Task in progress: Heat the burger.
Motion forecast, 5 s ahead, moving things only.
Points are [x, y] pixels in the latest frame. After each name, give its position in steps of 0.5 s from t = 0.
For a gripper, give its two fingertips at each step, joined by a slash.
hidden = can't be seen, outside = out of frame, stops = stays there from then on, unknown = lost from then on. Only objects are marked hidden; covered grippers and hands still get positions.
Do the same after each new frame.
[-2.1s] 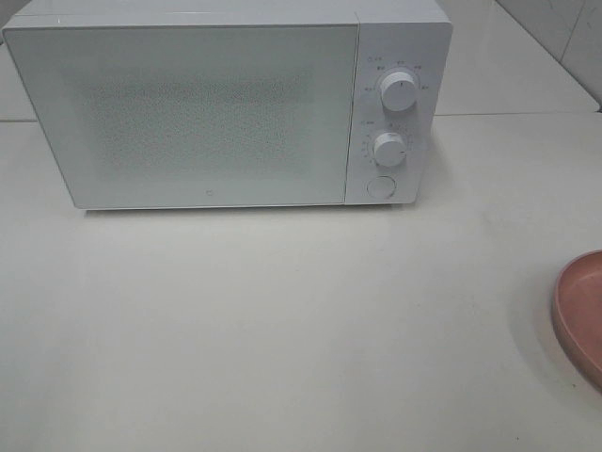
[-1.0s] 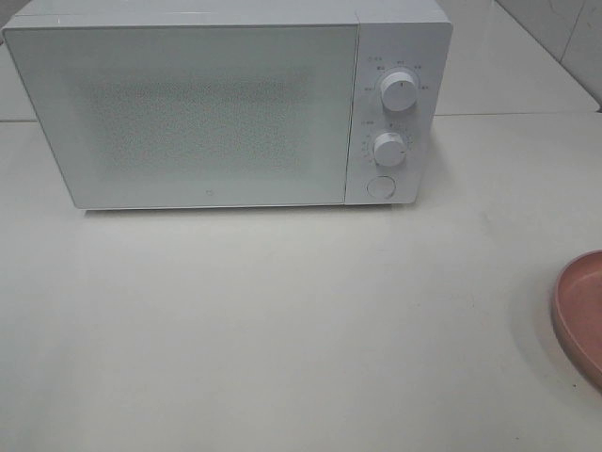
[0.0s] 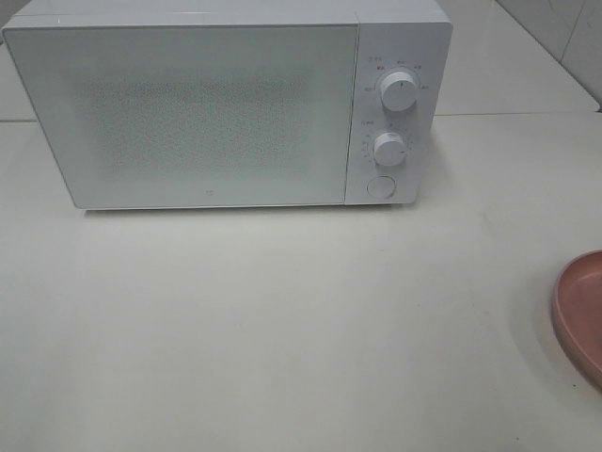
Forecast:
black robot gripper: outside outside outside [570, 105]/[578, 100] [546, 109]/[554, 103] [502, 124]/[510, 118] [445, 179]/[452, 174] [405, 188]/[412, 185] [408, 198]/[414, 194] [421, 223]/[422, 216] [423, 220]/[423, 212]

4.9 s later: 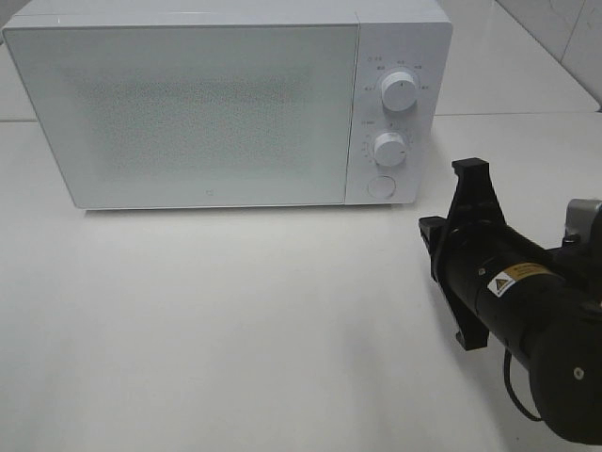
white microwave door: [193, 117] [193, 117] [193, 117] [193, 117] [193, 117] [193, 117] [193, 117] [193, 117] [193, 117] [188, 127] [160, 174]
black robot gripper: [421, 227]/[421, 219] [415, 208]/[415, 201] [392, 208]/[392, 201] [386, 192]/[386, 186] [386, 187]/[386, 180] [380, 189]/[380, 183] stops

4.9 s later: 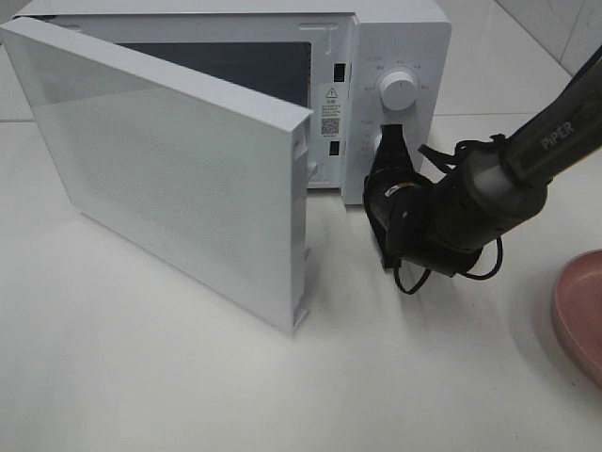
white microwave door: [171, 166] [115, 209] [62, 235] stops
black robot gripper: [377, 188]/[377, 182] [376, 187]/[376, 181] [375, 180]/[375, 173] [379, 197]/[382, 191] [377, 215]/[381, 210] [381, 263]/[400, 264] [429, 314]/[465, 310] [524, 313]/[575, 305] [552, 306]/[600, 294] [545, 313]/[600, 299] [533, 335]/[600, 321]

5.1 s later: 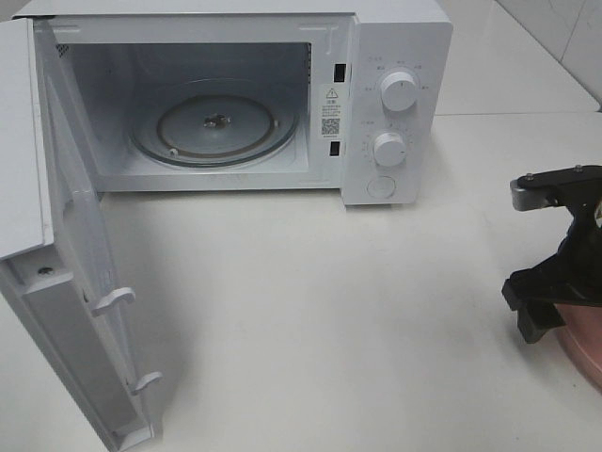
pink plate: [597, 320] [597, 320] [597, 320] [599, 320] [600, 306] hidden hidden [598, 247] [580, 251] [546, 246] [477, 242]
burger: hidden hidden hidden hidden hidden hidden hidden hidden [598, 209] [567, 203] [476, 197]
black robot gripper: [530, 340]/[600, 326] [510, 351]/[591, 336] [530, 347]/[580, 336] [557, 345]/[567, 336] [586, 335]/[594, 326] [591, 317]/[597, 306] [595, 298]/[600, 287] [589, 283]/[593, 269] [591, 273]/[595, 255] [584, 243]/[589, 222] [523, 232]/[526, 210]

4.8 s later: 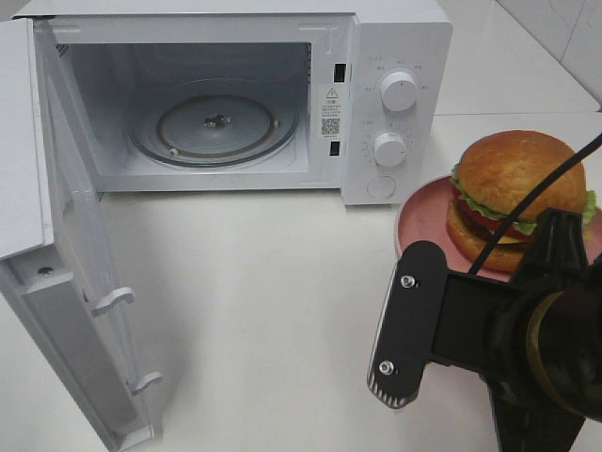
pink plate: [508, 243] [430, 240] [348, 235] [298, 242] [322, 250] [320, 247] [291, 234] [254, 208] [222, 186] [214, 175] [206, 163]
burger: [520, 202] [409, 189] [325, 173] [264, 185] [284, 199] [290, 196] [261, 186] [228, 162] [201, 142] [195, 132] [189, 121]
black robot gripper: [555, 235]/[561, 214] [475, 226]/[475, 204] [401, 218]/[397, 196] [363, 224]/[357, 203] [381, 217]/[373, 197] [388, 202]/[382, 182] [352, 190]/[345, 170] [306, 163]/[301, 145] [268, 139]/[263, 122] [256, 130]/[252, 113] [244, 120]/[240, 104]

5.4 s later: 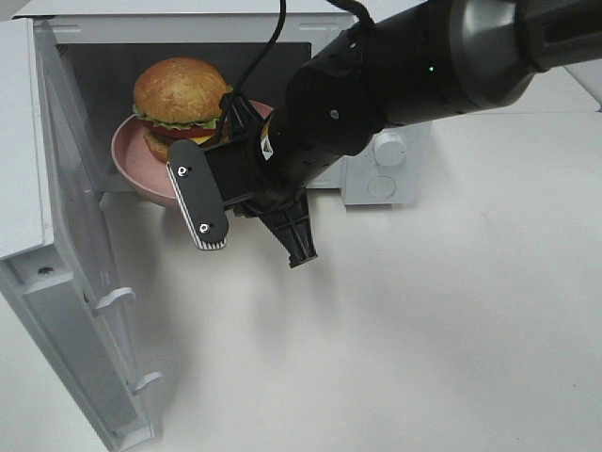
pink plate: [199, 154] [198, 143] [199, 139] [200, 121] [206, 114] [213, 108] [211, 113] [213, 124] stops
burger: [184, 113] [186, 102] [186, 97] [186, 83] [193, 79] [199, 75] [202, 79] [203, 86] stops
black robot gripper: [235, 112]/[231, 97] [231, 102]/[229, 88] [223, 99]/[221, 85] [216, 85]/[215, 69] [221, 83]/[220, 66] [226, 81]/[225, 64] [225, 88]/[224, 68] [226, 124]/[225, 67] [229, 164]/[231, 61] [238, 181]/[242, 57] [245, 187]/[251, 55]

